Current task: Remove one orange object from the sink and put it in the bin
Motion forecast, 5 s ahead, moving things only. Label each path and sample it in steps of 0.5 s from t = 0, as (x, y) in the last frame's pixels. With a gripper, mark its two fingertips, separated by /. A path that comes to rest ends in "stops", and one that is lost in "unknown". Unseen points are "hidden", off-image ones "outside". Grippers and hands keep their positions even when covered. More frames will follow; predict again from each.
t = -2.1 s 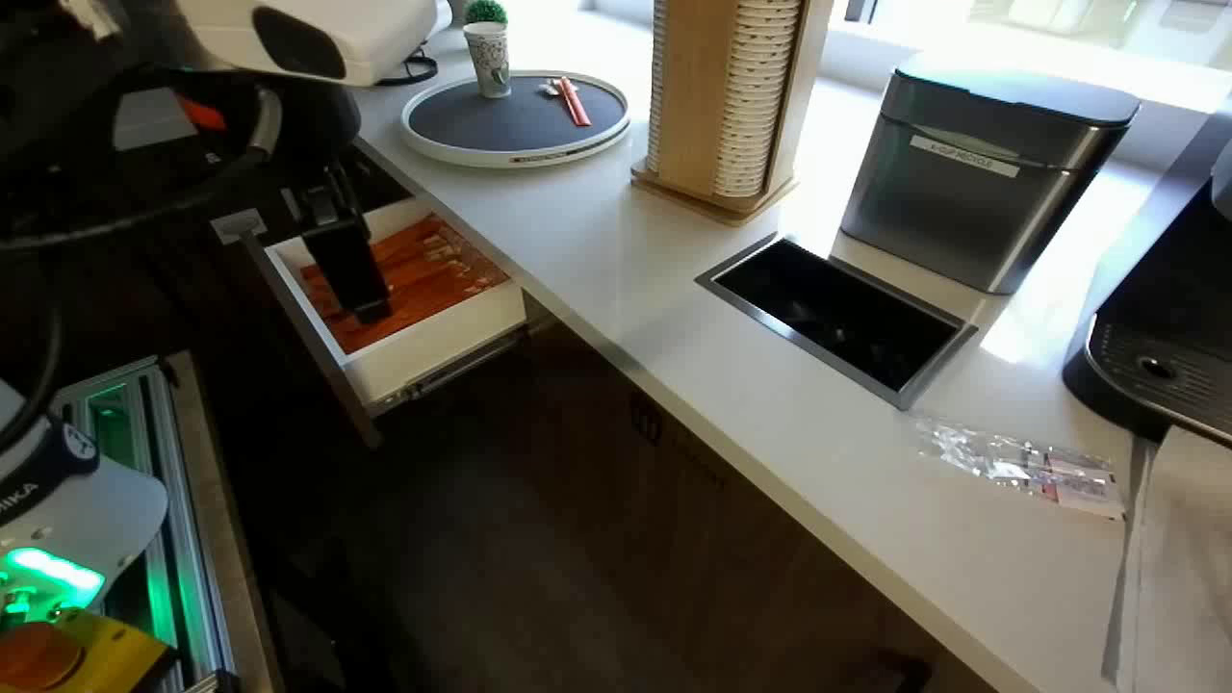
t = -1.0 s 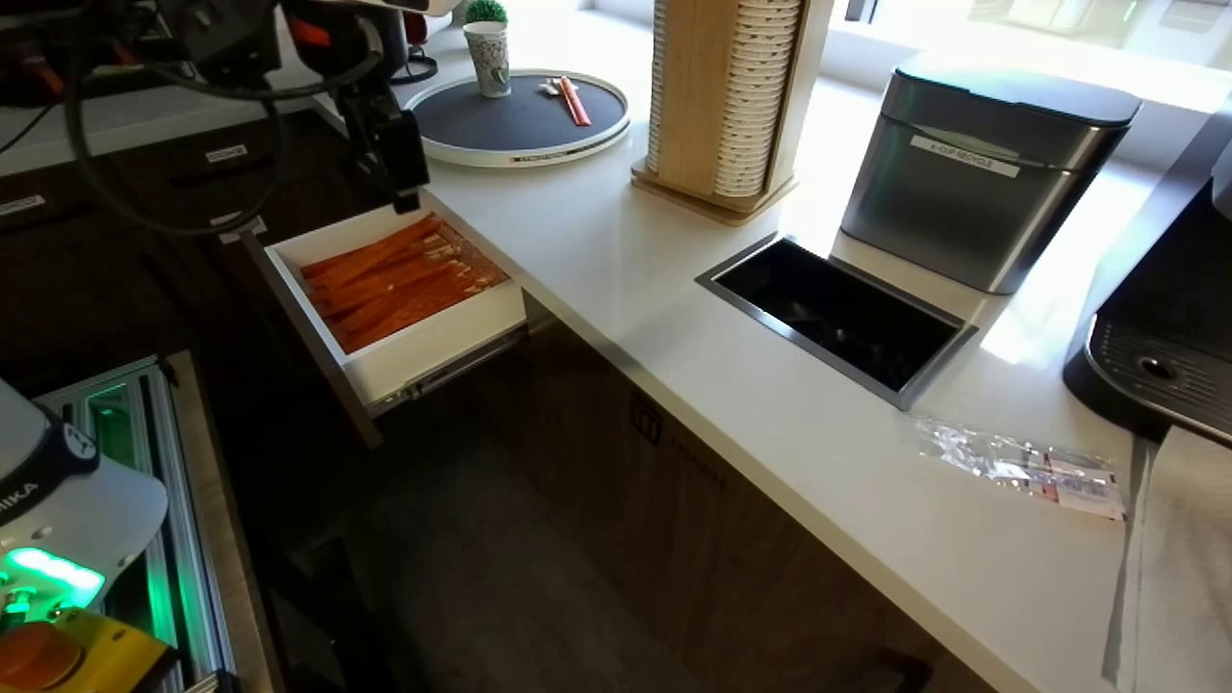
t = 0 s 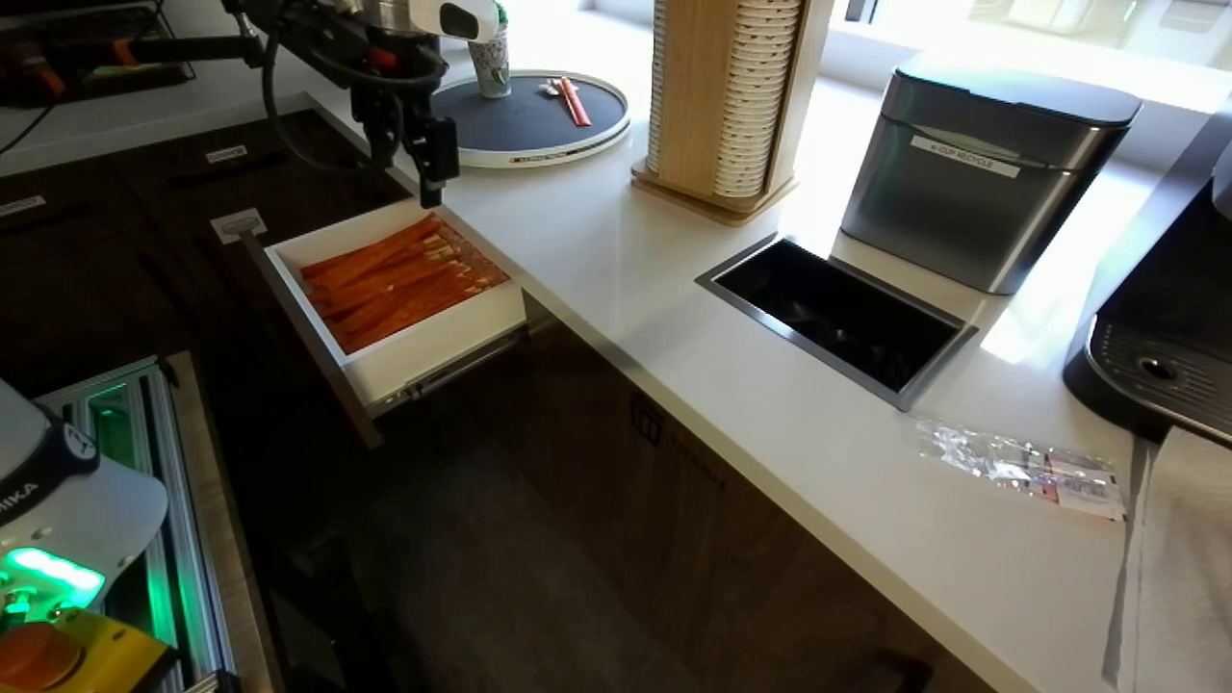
gripper: (432, 207)/(386, 172) (434, 224)/(388, 192) (450, 250)/(408, 222) (444, 240)/(405, 212) (422, 253)/(392, 223) (418, 290)/(399, 257) (422, 286)/(409, 262) (434, 285)/(422, 266) (437, 276)/(433, 271) (433, 271)/(432, 269) (423, 261)/(421, 259)

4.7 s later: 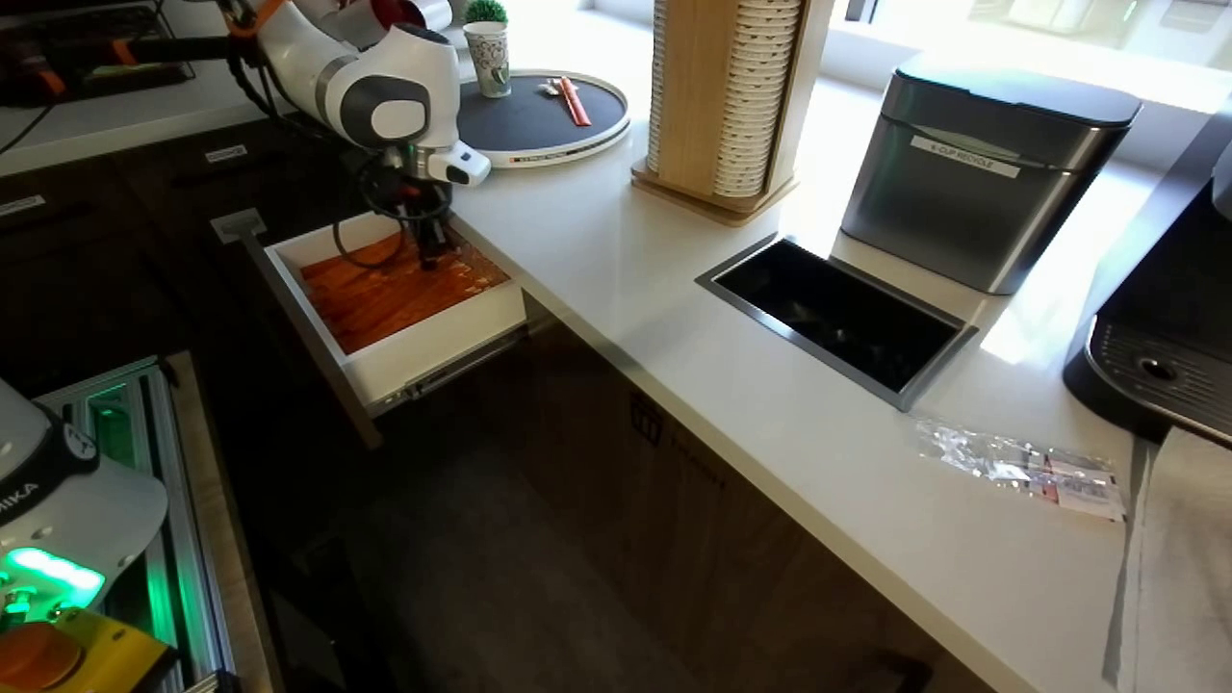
orange chopstick packet: (379, 271) (369, 268) (358, 265) (344, 262) (330, 256) (320, 224) (408, 192) (519, 161) (661, 130) (748, 108) (801, 99)
gripper: (430, 269)/(428, 267) (418, 257)/(417, 255) (402, 253)/(401, 250) (384, 257)/(384, 255) (383, 246)/(383, 243) (375, 206)/(377, 203) (411, 201)/(413, 199) (555, 96)/(558, 93) (723, 24)/(725, 21) (781, 39)/(784, 35) (838, 15)/(841, 11)

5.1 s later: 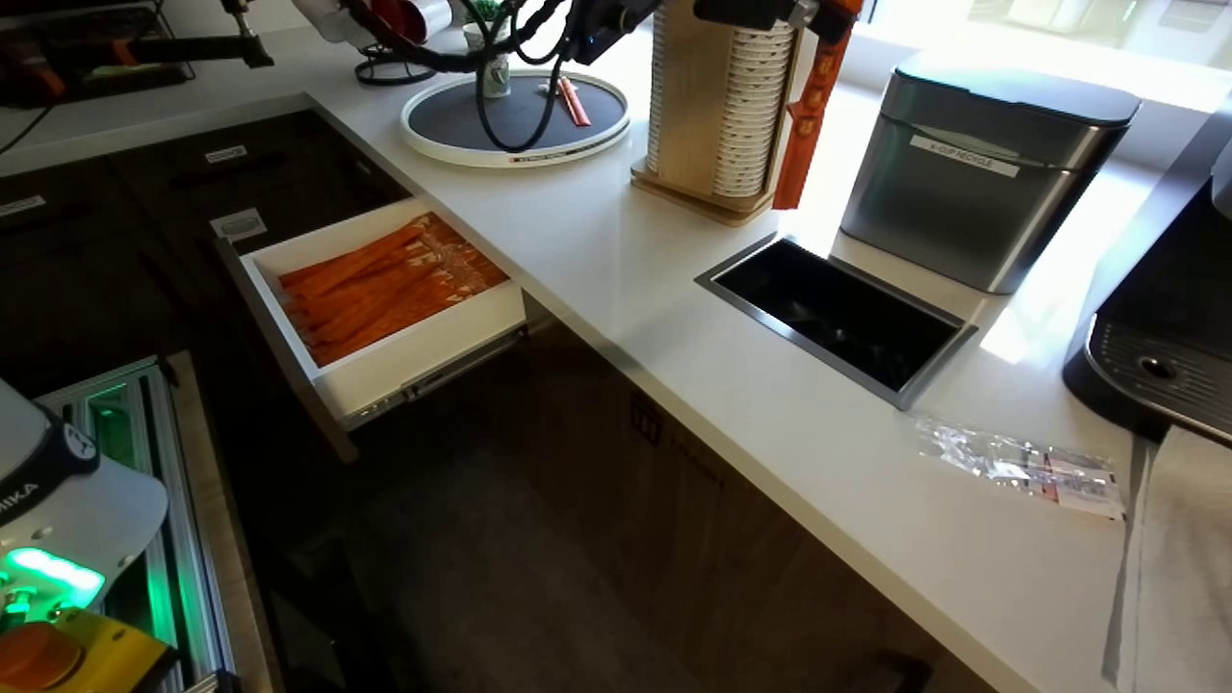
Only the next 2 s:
orange chopstick packet: (816, 96) (834, 167) hidden hidden hidden
gripper: (850, 28)/(853, 24) (863, 138)/(866, 134) (868, 201)/(882, 182) (839, 80)/(860, 41) (734, 43)/(741, 10)

